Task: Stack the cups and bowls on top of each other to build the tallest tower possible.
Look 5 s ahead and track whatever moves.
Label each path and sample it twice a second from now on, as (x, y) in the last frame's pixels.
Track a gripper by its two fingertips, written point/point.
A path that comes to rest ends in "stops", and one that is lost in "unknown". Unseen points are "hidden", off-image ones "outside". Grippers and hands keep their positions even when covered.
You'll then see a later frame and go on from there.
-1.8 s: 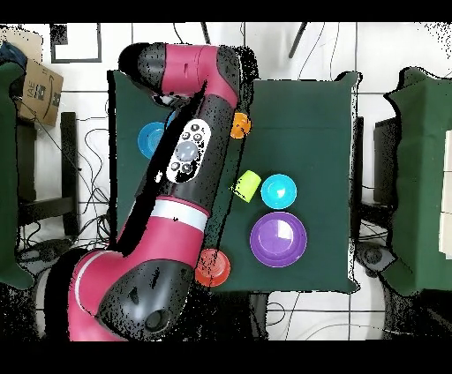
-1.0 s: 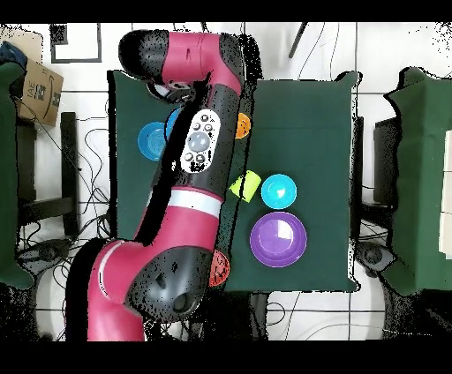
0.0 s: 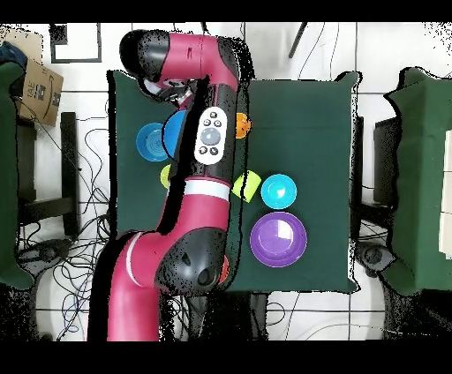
gripper: (178, 95)/(187, 105) (174, 97)/(183, 107) (173, 97)/(182, 107) (173, 98)/(182, 107) (181, 98)/(190, 106) (187, 99)/(196, 107) (189, 100)/(198, 108) (185, 101)/(194, 109) (186, 101)/(194, 111) (192, 102)/(199, 111) (195, 103)/(202, 112)

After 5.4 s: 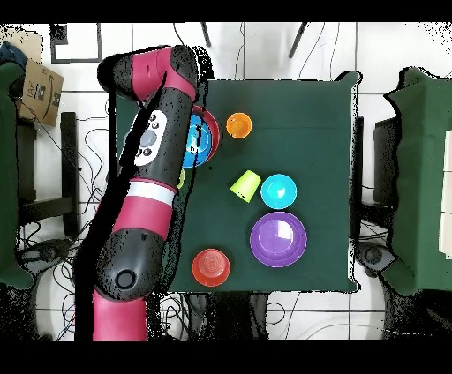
large blue bowl: (185, 140) (222, 132) (226, 130) (226, 128) (224, 130) (227, 125) (230, 123) (234, 118) (234, 116) (237, 116) (257, 109)
large red bowl: (190, 135) (215, 133) (218, 133) (218, 134) (215, 132) (218, 126) (222, 119) (227, 114) (226, 111) (232, 110) (253, 104)
orange cup: (239, 125) (263, 111) (263, 111) (263, 111) (263, 111) (263, 111) (263, 111) (263, 111) (263, 111) (263, 111) hidden
gripper: (196, 103)/(202, 110) (201, 110)/(201, 110) (204, 111)/(204, 111) (205, 110)/(205, 110) (209, 106)/(209, 106) (214, 95)/(214, 95) (221, 88)/(221, 88) (224, 82)/(224, 82) (224, 80)/(224, 80) (229, 79)/(229, 79) (247, 72)/(247, 72)

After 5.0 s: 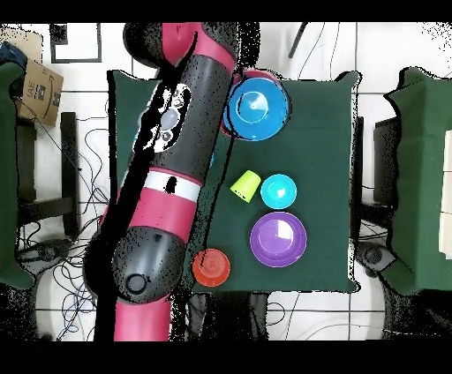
large blue bowl: (257, 109) (270, 105) (274, 105) (271, 108) (269, 108) (269, 106) (268, 106) (267, 106) (267, 107) (271, 107) (272, 106)
large red bowl: (253, 104) (266, 101) (269, 101) (266, 104) (265, 104) (264, 102) (263, 102) (263, 103) (263, 104) stops
gripper: (247, 72)/(247, 72) (266, 66)/(266, 66) (267, 69)/(267, 69) (262, 73)/(262, 73) (262, 74)/(262, 74) (261, 71)/(261, 71) (260, 71)/(260, 71) (259, 71)/(259, 71) (258, 73)/(258, 73) (255, 79)/(255, 79) (253, 80)/(253, 80)

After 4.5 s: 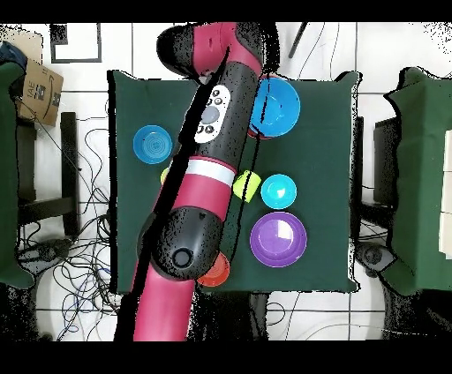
gripper: (254, 80)/(254, 80) (253, 80)/(253, 80) (246, 75)/(255, 84) (246, 75)/(255, 84) (246, 75)/(255, 84) (239, 77)/(248, 86) (233, 73)/(242, 83) (235, 61)/(244, 72) (228, 59)/(237, 70) (172, 67)/(183, 79) (133, 67)/(148, 77)

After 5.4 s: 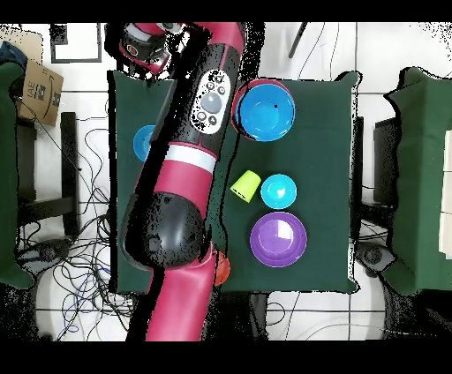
gripper: (132, 71)/(147, 81) (143, 70)/(158, 79) (153, 72)/(168, 80) (150, 83)/(163, 90) (155, 86)/(168, 92) (172, 83)/(184, 90) (187, 88)/(198, 95) (186, 94)/(197, 101) (186, 97)/(196, 105) (184, 97)/(193, 106) (183, 98)/(192, 107)

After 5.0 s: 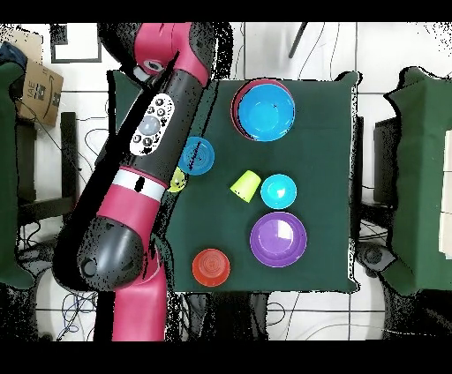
gripper: (183, 98)/(192, 107) (181, 100)/(189, 109) (175, 100)/(181, 111) (174, 101)/(178, 112) (174, 101)/(178, 113) (174, 103)/(178, 114) (172, 108)/(179, 118) (164, 104)/(174, 113) (147, 94)/(159, 104) (133, 90)/(146, 99) (155, 106)/(167, 112)

